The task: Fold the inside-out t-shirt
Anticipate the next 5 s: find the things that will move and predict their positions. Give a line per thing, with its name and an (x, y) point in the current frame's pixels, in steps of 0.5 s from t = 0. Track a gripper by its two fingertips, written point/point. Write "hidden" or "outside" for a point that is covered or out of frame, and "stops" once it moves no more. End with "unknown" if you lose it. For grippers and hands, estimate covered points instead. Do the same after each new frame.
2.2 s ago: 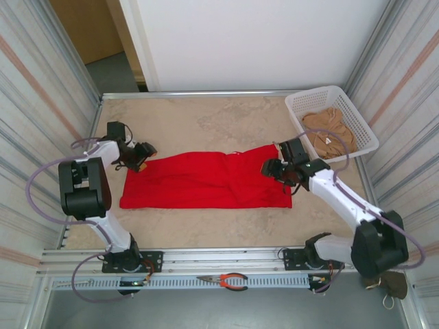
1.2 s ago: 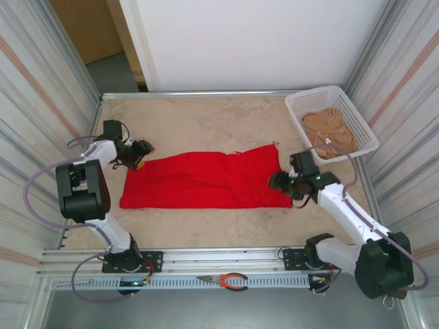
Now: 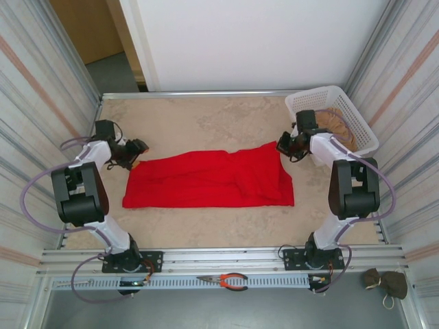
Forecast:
red t-shirt: (212, 179) (217, 177) (220, 175) (221, 174) stops
robot's left gripper: (139, 161)/(147, 151) (137, 160)/(146, 151) (140, 158)/(151, 156) (147, 163)/(148, 163) (142, 147)/(143, 147) (137, 145)/(149, 139) (147, 156)/(159, 148) stops
robot's right gripper: (278, 149)/(278, 149) (268, 156)/(277, 160) (264, 179)/(271, 184) (266, 178)/(273, 183) (269, 178)/(275, 184) (274, 162)/(288, 174) (287, 162)/(304, 175) (279, 166)/(298, 177) (297, 165)/(317, 177) (285, 166)/(305, 176) (271, 169)/(292, 177)

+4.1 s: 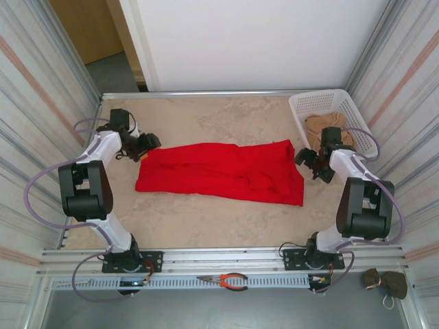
white plastic basket: (333, 125) (332, 124) (330, 123) (329, 122) (324, 127) (326, 119) (327, 115) (324, 121) stops
robot's left gripper: (148, 154)/(159, 146) (149, 154)/(160, 146) (149, 153)/(160, 145) (149, 153)/(160, 145) (149, 152)/(160, 144) (149, 151)/(160, 143) (149, 150)/(160, 142) (149, 149)/(160, 141) (149, 149)/(160, 141) (149, 149)/(160, 141) (156, 162)/(168, 155)
robot's right gripper: (299, 163)/(318, 175) (284, 168)/(304, 179) (270, 169)/(291, 177) (292, 154)/(311, 166) (276, 165)/(297, 172) (305, 140)/(321, 155) (284, 157)/(295, 173) (281, 160)/(301, 167) (274, 174)/(298, 177) (275, 175)/(277, 175) (284, 157)/(284, 157)

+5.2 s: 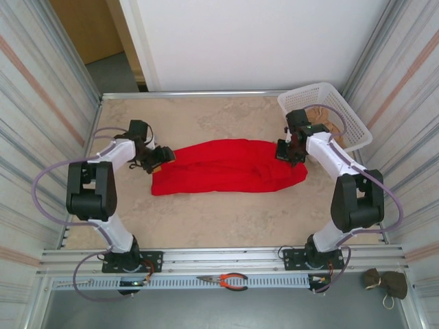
red t-shirt: (230, 167) (213, 167) (199, 170) (192, 170) (192, 168) (193, 168) stops
robot's left gripper: (162, 167)/(173, 160) (163, 168)/(175, 161) (168, 165)/(179, 158) (154, 158)/(162, 147) (149, 151)/(158, 140) (179, 184)/(194, 181) (189, 180)/(202, 182) (187, 176)/(188, 176) (154, 186)/(157, 184) (156, 179)/(165, 170) (171, 172)/(180, 164)
robot's right gripper: (281, 158)/(281, 158) (247, 151)/(248, 151) (201, 153)/(201, 153) (180, 156)/(187, 156) (186, 143)/(202, 142) (209, 161)/(223, 162) (208, 155)/(208, 155) (170, 125)/(179, 130) (206, 129)/(215, 135) (207, 138)/(218, 141) (208, 149)/(218, 151)

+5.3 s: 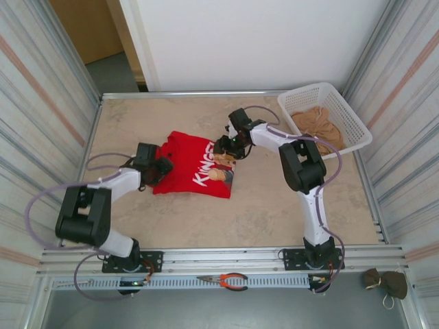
red t-shirt: (194, 166) (213, 171) (219, 175) (219, 175) (219, 175) (220, 174) (221, 173) (221, 173) (220, 172) (218, 155) (216, 129)
robot's left gripper: (162, 175)/(171, 167) (192, 148)/(201, 143) (182, 128)/(192, 123) (183, 146)/(193, 140) (191, 146)/(191, 146) (184, 140)/(188, 137) (181, 148)/(193, 143) (193, 151)/(201, 148) (196, 150)/(200, 149) (198, 147)/(199, 146) (195, 135)/(195, 135)
robot's right gripper: (215, 154)/(225, 157) (226, 187)/(235, 190) (247, 135)/(260, 141) (243, 150)/(256, 154) (248, 151)/(248, 151) (241, 142)/(253, 147) (241, 137)/(257, 142) (226, 146)/(238, 148) (229, 146)/(232, 147) (234, 148)/(235, 148) (232, 136)/(233, 136)

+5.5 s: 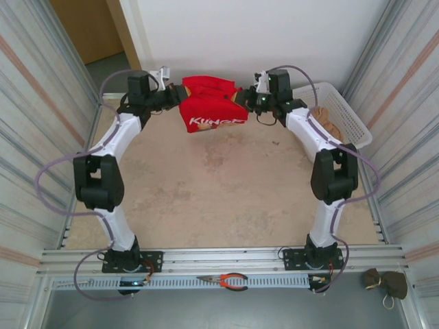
red t-shirt: (213, 104) (214, 152) (216, 153) (213, 141) (209, 136) (209, 136) (210, 138) (211, 152) (211, 167) stops
robot's left gripper: (189, 93)/(190, 93) (192, 162)/(193, 161) (194, 138)/(195, 138) (191, 133)/(192, 133) (171, 130)/(182, 122) (178, 135)/(190, 127) (188, 153)/(189, 152) (186, 173)/(187, 173) (167, 155)/(181, 148) (194, 141)/(207, 141) (196, 145)/(206, 146)
robot's right gripper: (233, 99)/(234, 100) (232, 170)/(233, 170) (236, 142)/(237, 142) (232, 128)/(233, 128) (245, 116)/(254, 123) (230, 135)/(240, 141) (233, 146)/(234, 147) (236, 173)/(236, 173) (250, 150)/(261, 155) (239, 152)/(249, 155) (238, 152)/(244, 154)

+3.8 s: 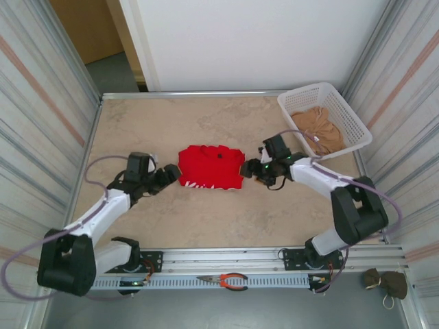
red t-shirt: (211, 167) (211, 167) (211, 167) (211, 167) (207, 160) (204, 153) (201, 149) (201, 149) (195, 146) (162, 134) (145, 131)
robot's left gripper: (167, 182)/(180, 174) (186, 134)/(200, 132) (196, 145)/(207, 146) (200, 149)/(201, 149) (188, 138)/(188, 138) (182, 136)/(183, 136) (162, 132)/(176, 126) (165, 165)/(176, 153) (183, 157)/(183, 156) (133, 132)/(137, 129) (119, 131)/(138, 119)
robot's right gripper: (242, 174)/(254, 179) (242, 147)/(252, 150) (237, 152)/(246, 154) (241, 155)/(241, 155) (241, 144)/(242, 144) (234, 134)/(234, 134) (230, 128)/(242, 133) (243, 133)/(256, 138) (262, 146)/(276, 152) (282, 156)/(296, 163) (300, 159)/(320, 171)

